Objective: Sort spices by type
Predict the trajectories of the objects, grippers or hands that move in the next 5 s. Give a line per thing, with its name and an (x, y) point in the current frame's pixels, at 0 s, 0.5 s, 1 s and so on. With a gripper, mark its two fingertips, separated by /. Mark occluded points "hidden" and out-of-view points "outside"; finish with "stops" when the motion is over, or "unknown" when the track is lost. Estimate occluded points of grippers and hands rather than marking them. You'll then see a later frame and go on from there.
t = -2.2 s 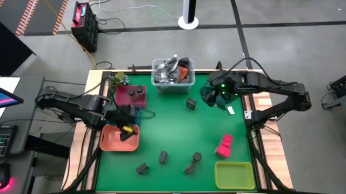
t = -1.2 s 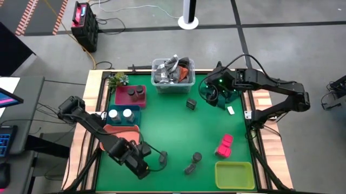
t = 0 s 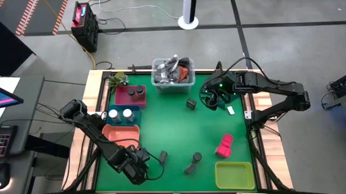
robot's left gripper: (141, 161)/(146, 171) (141, 161)/(145, 171) (140, 163)/(144, 172) (139, 162)/(140, 166) (129, 142)/(131, 146) (112, 131)/(116, 133) (108, 135)/(112, 135) (106, 135)/(114, 136) (116, 129)/(123, 132) (143, 135)/(148, 142) (160, 147)/(167, 153)
robot's right gripper: (200, 97)/(204, 84) (199, 97)/(203, 84) (199, 96)/(203, 83) (197, 94)/(201, 82) (194, 92)/(199, 80) (193, 91)/(199, 80) (193, 91)/(199, 80) (194, 92)/(199, 81) (194, 91)/(200, 80) (196, 91)/(202, 79) (204, 94)/(209, 82)

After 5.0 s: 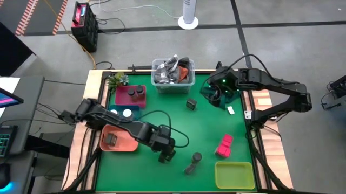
dark gray spice tin: (163, 157) (163, 157) (163, 157) (163, 157) (162, 157) (162, 157) hidden hidden (117, 139) stops
robot's left gripper: (160, 147)/(167, 153) (160, 150)/(168, 155) (159, 149)/(168, 154) (159, 152)/(168, 157) (158, 153)/(166, 158) (161, 152)/(164, 154) (146, 133)/(150, 135) (129, 131)/(133, 133) (117, 136)/(121, 138) (112, 137)/(116, 138) (110, 136)/(117, 137)

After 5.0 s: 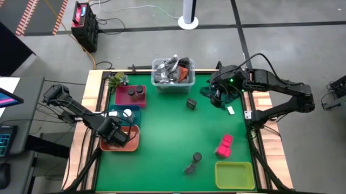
dark gray spice tin: (191, 104) (191, 104) (191, 104) (191, 104) (191, 104) (191, 105) (184, 108) (174, 112) stops
robot's left gripper: (110, 136)/(117, 137) (122, 132)/(130, 134) (157, 125)/(163, 129) (158, 113)/(163, 119) (145, 107)/(150, 113) (139, 101)/(145, 108) (151, 104)/(154, 111) (160, 105)/(162, 113) (169, 105)/(172, 114) (170, 103)/(172, 114) (174, 108)/(175, 117)
robot's right gripper: (202, 94)/(206, 82) (202, 95)/(206, 82) (201, 97)/(205, 86) (194, 107)/(197, 98) (190, 109)/(194, 101) (191, 108)/(193, 103) (185, 109)/(186, 103) (179, 115)/(178, 109) stops

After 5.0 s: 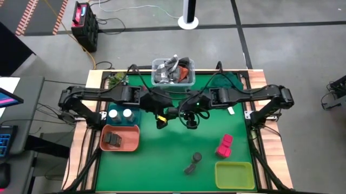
dark gray spice tin: (172, 113) (173, 115) (163, 120) (141, 130) (127, 135) (125, 137) stops
robot's left gripper: (174, 108)/(175, 117) (175, 110)/(176, 115) (165, 116)/(167, 120) (141, 128)/(145, 131) (123, 132)/(128, 133) (120, 130)/(125, 132) (119, 132)/(124, 134) (116, 131)/(124, 133) (132, 124)/(138, 130) (157, 130)/(160, 137) (160, 116)/(165, 121)
robot's right gripper: (176, 116)/(176, 110) (177, 117)/(177, 110) (185, 106)/(186, 94) (197, 86)/(201, 75) (193, 92)/(195, 80) (191, 93)/(195, 82) (191, 92)/(195, 82) (192, 92)/(195, 81) (192, 94)/(195, 83) (202, 110)/(203, 99) (210, 143)/(204, 131)

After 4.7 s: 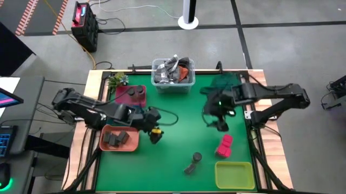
spice jar with black lid: (196, 158) (196, 158) (196, 158) (196, 158) (196, 158) (196, 158) hidden hidden (190, 137) (182, 131) (173, 128)
robot's left gripper: (159, 126)/(163, 132) (160, 114)/(164, 119) (151, 117)/(154, 124) (149, 120)/(153, 127) (149, 120)/(152, 126) (148, 120)/(152, 126) (148, 119)/(152, 126) (148, 119)/(151, 126) (149, 118)/(152, 126) (160, 125)/(163, 134) (169, 121)/(173, 132)
robot's right gripper: (206, 126)/(203, 114) (207, 149)/(202, 137) (199, 160)/(195, 148) (202, 162)/(196, 148) (202, 162)/(196, 151) (200, 162)/(193, 151) (200, 163)/(194, 153) (198, 162)/(194, 154) (194, 146)/(192, 138) (180, 130)/(181, 122) (174, 128)/(177, 121)

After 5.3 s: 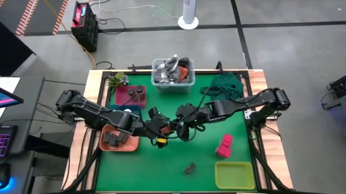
spice jar with black lid: (170, 129) (170, 128) (170, 127) (167, 122) (148, 109) (127, 97) (123, 95) stops
robot's left gripper: (170, 119)/(174, 130) (171, 120)/(175, 131) (172, 121)/(174, 128) (168, 120)/(170, 126) (145, 106)/(149, 110) (125, 94)/(130, 95) (119, 91)/(124, 92) (118, 92)/(123, 92) (117, 92)/(124, 92) (118, 90)/(125, 90) (128, 87)/(134, 91)
robot's right gripper: (172, 128)/(175, 121) (171, 127)/(174, 120) (172, 128)/(175, 120) (173, 121)/(177, 111) (191, 103)/(196, 93) (184, 115)/(189, 105) (184, 119)/(189, 108) (184, 118)/(189, 108) (184, 118)/(189, 108) (184, 120)/(189, 110) (190, 129)/(193, 118)

